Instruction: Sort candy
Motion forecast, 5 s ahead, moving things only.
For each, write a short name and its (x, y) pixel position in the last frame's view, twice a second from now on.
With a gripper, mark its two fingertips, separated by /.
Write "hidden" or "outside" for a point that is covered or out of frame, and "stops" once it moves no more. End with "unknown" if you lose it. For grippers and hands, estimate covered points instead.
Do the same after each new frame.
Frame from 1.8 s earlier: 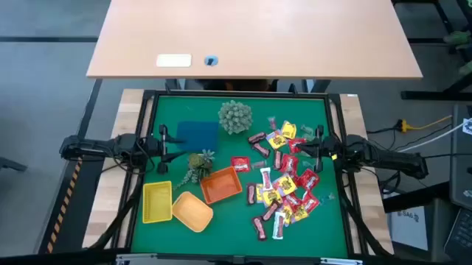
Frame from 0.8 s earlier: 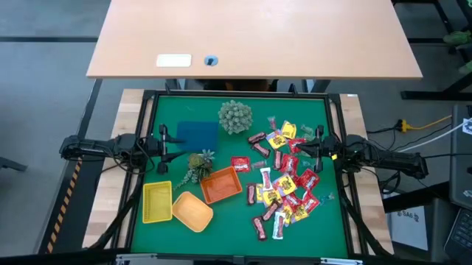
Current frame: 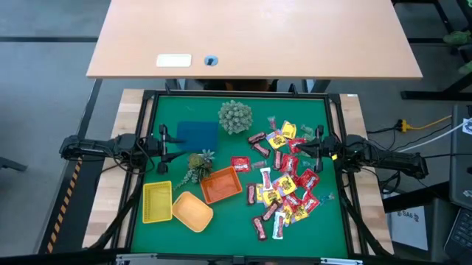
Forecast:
yellow candy packet: (288, 130) (288, 130) (288, 130) (288, 130) (288, 130) (288, 130) (288, 130) (288, 131) (276, 117) (249, 113) (222, 122)
robot's right gripper: (296, 147)/(296, 146) (296, 146)/(296, 145) (305, 135)/(305, 125) (290, 117)/(297, 110) (285, 121)/(293, 116) (286, 125)/(294, 120) (286, 129)/(291, 126) (288, 128)/(288, 128) (279, 112)/(279, 112) (245, 107)/(245, 106) (219, 117)/(219, 117)

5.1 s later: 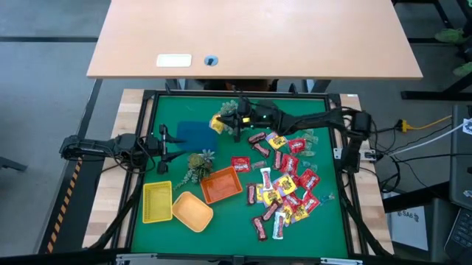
yellow candy packet: (217, 124) (208, 124) (205, 116) (204, 123) (208, 141) stops
robot's right gripper: (216, 117)/(216, 117) (208, 118)/(208, 118) (203, 119)/(206, 111) (206, 129)/(208, 121) (215, 141)/(217, 133) (225, 139)/(225, 130) (259, 153)/(261, 143) (264, 153)/(267, 144) (262, 154)/(265, 145) (265, 156)/(268, 147) (266, 156)/(268, 149)

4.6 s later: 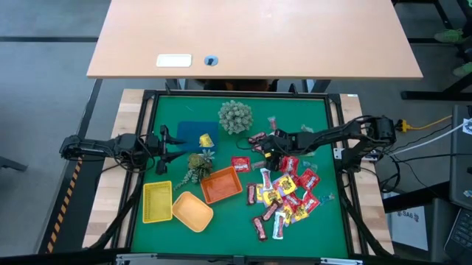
brown chocolate bar: (260, 150) (259, 150) (257, 150) (253, 151) (243, 153) (235, 155) (231, 157) (235, 160) (235, 160) (228, 173) (224, 182)
robot's left gripper: (186, 143)/(186, 152) (186, 143)/(186, 152) (184, 140)/(184, 149) (189, 139)/(188, 147) (212, 147)/(212, 157) (228, 152)/(228, 162) (230, 154)/(230, 164) (230, 154)/(230, 164) (230, 157)/(229, 166) stops
robot's right gripper: (265, 156)/(268, 147) (266, 156)/(267, 150) (262, 156)/(263, 153) (259, 159)/(259, 156) (248, 157)/(248, 154) (240, 163)/(240, 160) (237, 164)/(236, 161) (242, 166)/(241, 163) (242, 167)/(242, 164) (234, 183)/(233, 180) (230, 184)/(229, 179)

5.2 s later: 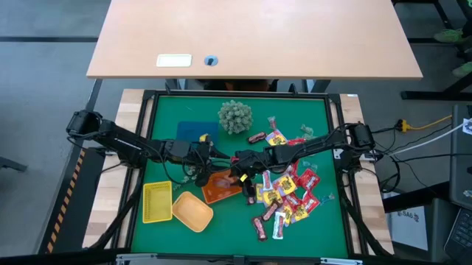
robot's right gripper: (230, 186)/(229, 177) (245, 184)/(243, 172) (260, 171)/(259, 160) (256, 169)/(256, 158) (257, 168)/(256, 162) (257, 165)/(257, 164) (271, 161)/(271, 160) (262, 154)/(262, 153) (237, 160)/(237, 159) (230, 162)/(230, 161) (230, 162)/(230, 161)

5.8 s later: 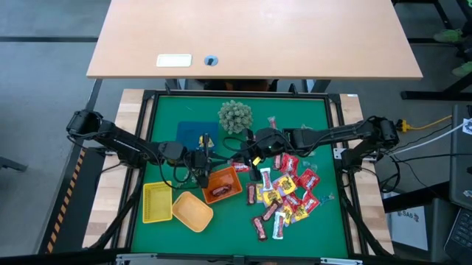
small pink wrapped candy: (229, 161) (228, 166) (214, 194) (195, 213) (192, 210) stops
robot's left gripper: (230, 161)/(230, 161) (229, 164)/(229, 164) (213, 198)/(213, 198) (195, 213)/(195, 213) (189, 206)/(190, 208) (187, 210)/(189, 214) (199, 202)/(200, 206) (204, 198)/(205, 202) stops
robot's right gripper: (230, 163)/(230, 161) (237, 166)/(235, 154) (259, 165)/(257, 153) (262, 164)/(260, 152) (265, 164)/(264, 153) (280, 162)/(278, 151) (281, 162)/(284, 152) (279, 159)/(288, 155) (273, 159)/(281, 156) (273, 162)/(281, 159) (268, 164)/(271, 162)

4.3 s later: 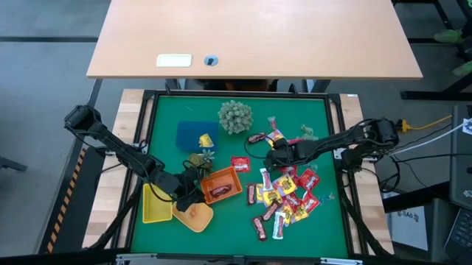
brown chocolate bar: hidden hidden hidden (232, 165) (227, 172) (225, 177) (225, 182) stops
robot's left gripper: (205, 197)/(205, 201) (205, 196)/(205, 201) (205, 195)/(206, 199) (211, 180)/(212, 185) (209, 155)/(212, 160) (210, 156)/(213, 162) (210, 156)/(213, 161) (210, 156)/(213, 161) (210, 156)/(213, 161) (211, 149)/(214, 154) (212, 149)/(215, 154)
robot's right gripper: (273, 161)/(282, 158) (273, 162)/(277, 160) (253, 163)/(255, 160) (229, 173)/(229, 169) (226, 177)/(226, 174) (226, 182)/(226, 178) (225, 186)/(224, 181) (225, 189)/(224, 177) (233, 180)/(232, 170) (244, 166)/(242, 155) (260, 148)/(259, 136)

